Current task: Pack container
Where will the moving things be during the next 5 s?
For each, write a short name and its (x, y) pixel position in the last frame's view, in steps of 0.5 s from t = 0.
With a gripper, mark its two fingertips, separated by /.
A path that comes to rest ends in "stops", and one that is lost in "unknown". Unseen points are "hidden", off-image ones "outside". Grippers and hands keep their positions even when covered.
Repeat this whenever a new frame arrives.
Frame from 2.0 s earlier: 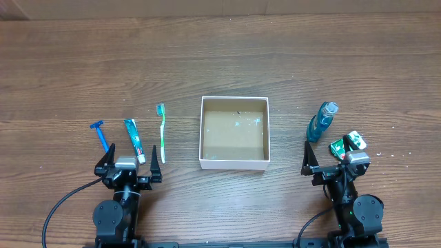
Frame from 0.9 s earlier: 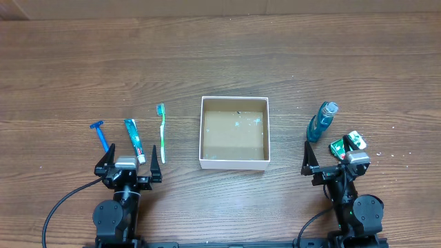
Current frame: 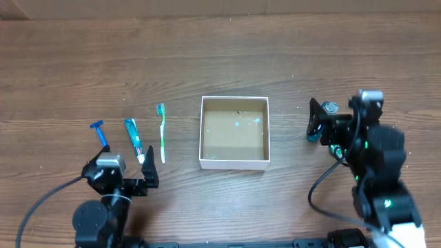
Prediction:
blue mouthwash bottle: (322, 122) (322, 122) (322, 122) hidden hidden (217, 116) stops
green and white soap packet: (348, 145) (348, 145) (348, 145) (348, 145) (348, 145) (348, 145) (348, 145) (348, 145) (347, 145) (329, 140) (247, 118)
robot's left gripper: (110, 147)/(150, 147) (120, 136)/(157, 135) (124, 136)/(161, 135) stops
robot's right gripper: (314, 101)/(354, 98) (323, 90)/(359, 99) (320, 114)/(342, 121) (322, 110)/(335, 113) (225, 102)/(239, 99) (206, 114)/(235, 108) (336, 68)/(378, 88) (339, 131)/(363, 155) (340, 143)/(354, 155) (335, 112)/(349, 121) (242, 120)/(259, 117)

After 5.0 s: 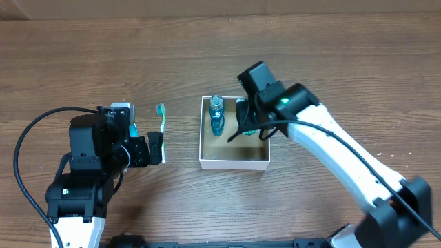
green and white soap packet: (247, 118) (244, 133) (243, 133) (243, 133) (243, 133) (243, 133) hidden (243, 133) stops
green toothbrush: (162, 133) (162, 133) (162, 133) (162, 133) (163, 133) (182, 106) (218, 119) (236, 149) stops
teal toothpaste tube: (135, 141) (135, 141) (135, 141) (135, 141) (135, 141) (135, 141) (135, 141) (135, 141) (135, 141) (135, 141) (174, 136)
robot's left gripper: (124, 137)/(161, 136) (124, 137)/(161, 136) (120, 138)/(158, 136) (150, 134)/(181, 128) (162, 137)/(171, 135) (161, 126)/(161, 126) (237, 131)/(238, 131) (221, 137)/(232, 151) (104, 117)/(140, 103) (131, 148)/(153, 138) (138, 124)/(139, 123)
robot's right gripper: (242, 120)/(259, 117) (240, 127)/(264, 122) (337, 87)/(376, 103) (335, 129)/(368, 148) stops

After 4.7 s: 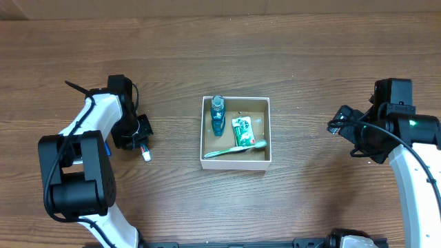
teal toothpaste tube: (141, 139) (203, 133) (233, 136) (229, 143) stops
blue razor: (101, 137) (101, 137) (101, 137) (101, 137) (102, 137) (103, 137) (104, 137) (145, 101) (215, 123) (241, 144) (242, 144)
robot's left gripper: (141, 146)/(145, 144) (185, 105)/(187, 105) (227, 141)/(232, 148) (217, 102)/(235, 117) (71, 121)/(107, 104) (94, 152)/(123, 135) (109, 148)/(112, 146) (125, 121)/(126, 120) (235, 135)/(236, 135) (227, 134)/(236, 143) (104, 74)/(145, 72)
robot's right gripper: (334, 127)/(367, 145) (334, 126)/(367, 145) (334, 126)/(367, 144) (334, 127)/(367, 144) (333, 127)/(367, 145) (333, 127)/(367, 145) (333, 127)/(367, 145) (333, 127)/(367, 145) (333, 126)/(367, 144) (333, 126)/(367, 144) (324, 94)/(359, 104)

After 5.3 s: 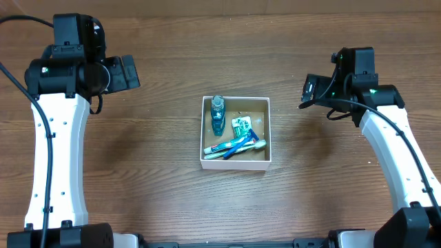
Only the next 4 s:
robot's left gripper: (93, 83)/(132, 74) (92, 133)/(134, 126) (107, 186)/(146, 180) (107, 186)/(146, 180) (107, 186)/(146, 180) (107, 186)/(146, 180) (111, 168)/(148, 163) (115, 145)/(154, 147) (120, 144)/(158, 148)
robot's right gripper: (307, 90)/(342, 95) (325, 119)/(363, 127) (328, 140)/(365, 150) (329, 147)/(367, 151) (314, 140)/(352, 137) stops

